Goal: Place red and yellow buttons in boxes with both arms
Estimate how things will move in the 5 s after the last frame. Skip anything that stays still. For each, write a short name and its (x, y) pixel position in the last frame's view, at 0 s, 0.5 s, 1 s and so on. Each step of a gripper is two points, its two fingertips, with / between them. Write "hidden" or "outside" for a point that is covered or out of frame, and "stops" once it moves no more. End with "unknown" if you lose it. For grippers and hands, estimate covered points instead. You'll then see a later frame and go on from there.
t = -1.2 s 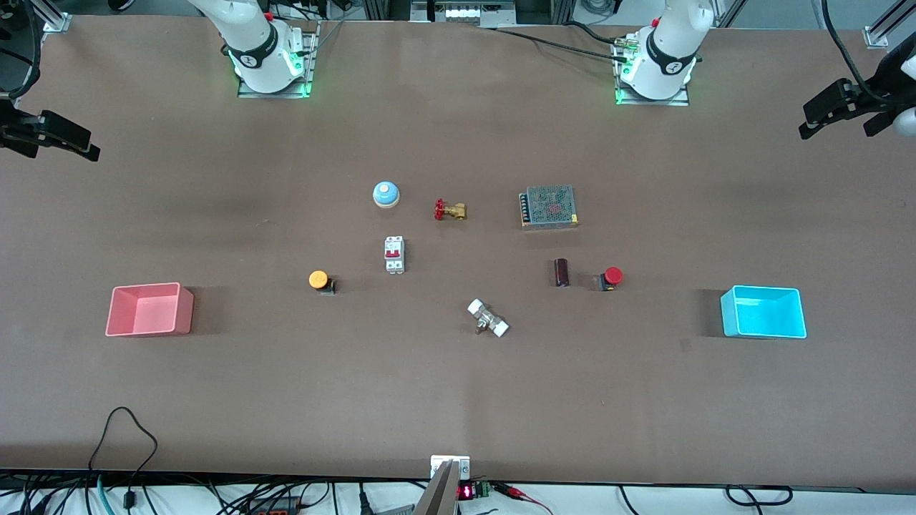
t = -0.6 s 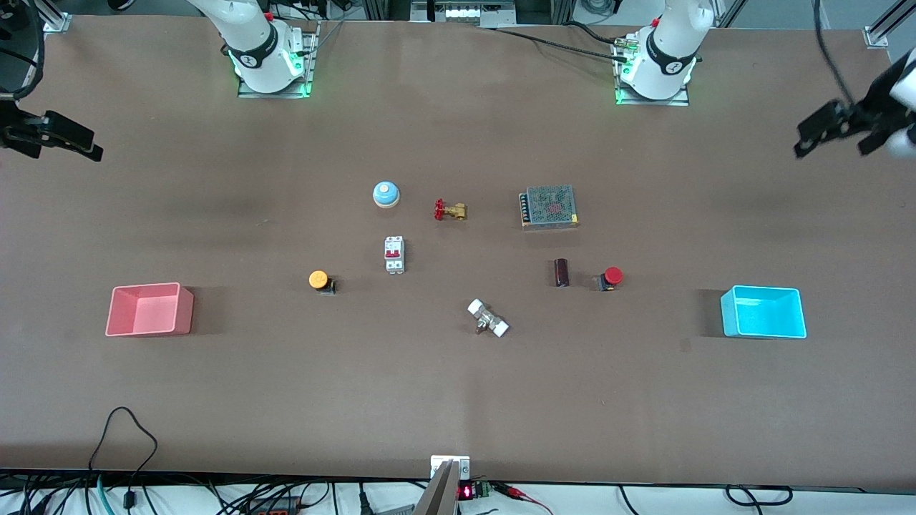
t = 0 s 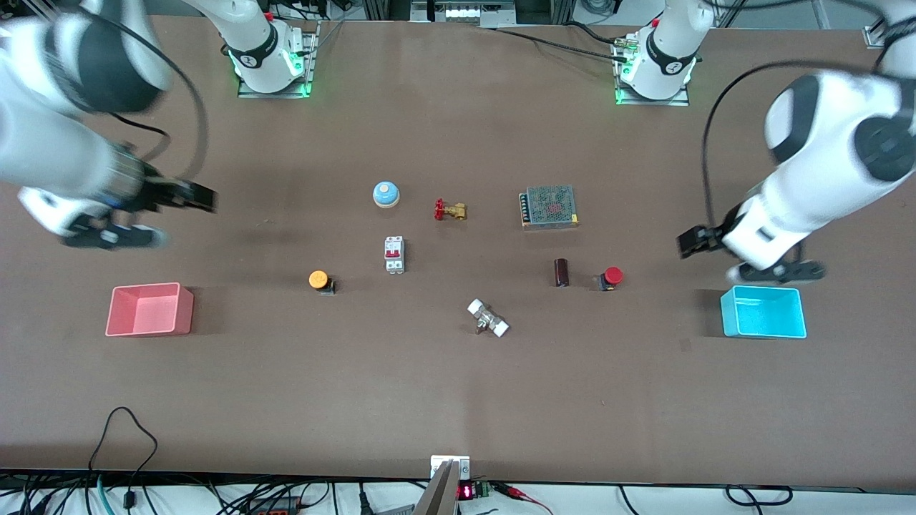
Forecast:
yellow push button: (322, 282) (322, 282) (322, 282) (322, 282) (322, 282) (322, 282) (322, 282) (322, 282) (311, 292) (240, 301) (131, 304)
red push button: (610, 279) (610, 279) (610, 279) (612, 280) (619, 283) (625, 286) (672, 292) (755, 303) (767, 311) (759, 313) (757, 313)
robot's left gripper: (681, 255)/(728, 253) (613, 276)/(652, 273) (582, 275)/(618, 272) (590, 280)/(626, 277) (593, 284)/(628, 281) (601, 286)/(616, 284) (659, 299)/(675, 297) (760, 310)/(777, 311) (753, 319)/(768, 321) (750, 320)/(765, 321) (745, 319)/(776, 322)
robot's right gripper: (163, 209)/(213, 209) (253, 246)/(297, 245) (281, 267)/(322, 265) (291, 282)/(330, 281) (298, 282)/(336, 281) (307, 279)/(345, 277) (304, 284)/(333, 283) (308, 283)/(333, 283) (311, 287)/(328, 286) (220, 312)/(240, 315) (118, 304)/(138, 306)

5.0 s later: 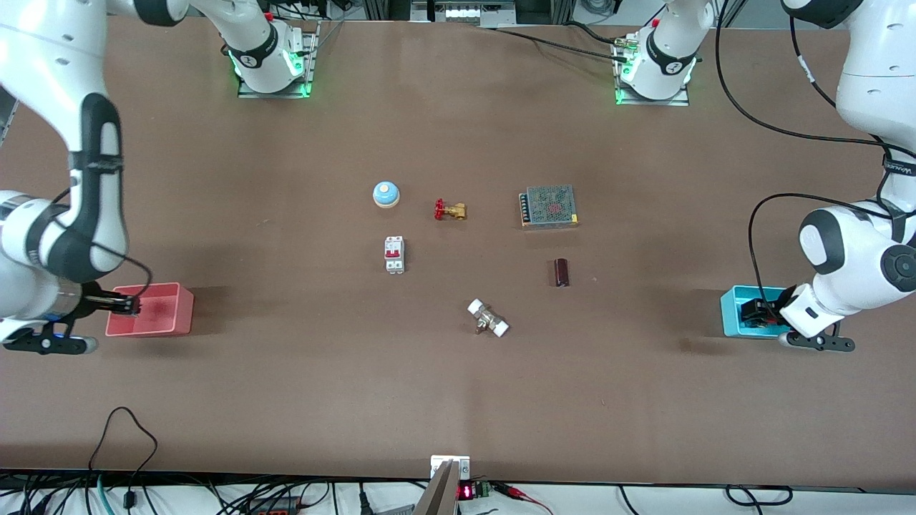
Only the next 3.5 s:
yellow push button: (123, 305) (138, 312) (148, 316) stops
robot's left gripper: (744, 319)/(777, 322) (755, 322)/(796, 326) (797, 305)/(843, 310) (796, 268)/(847, 273) (783, 232)/(841, 237) (798, 203)/(857, 206) (813, 175)/(873, 177) (826, 152)/(886, 153)
robot's right gripper: (116, 303)/(136, 305) (131, 312)/(150, 312) (142, 315)/(160, 316) (146, 319)/(169, 320) (111, 316)/(153, 318) (69, 287)/(116, 286) (72, 270)/(122, 265) (45, 245)/(104, 242)

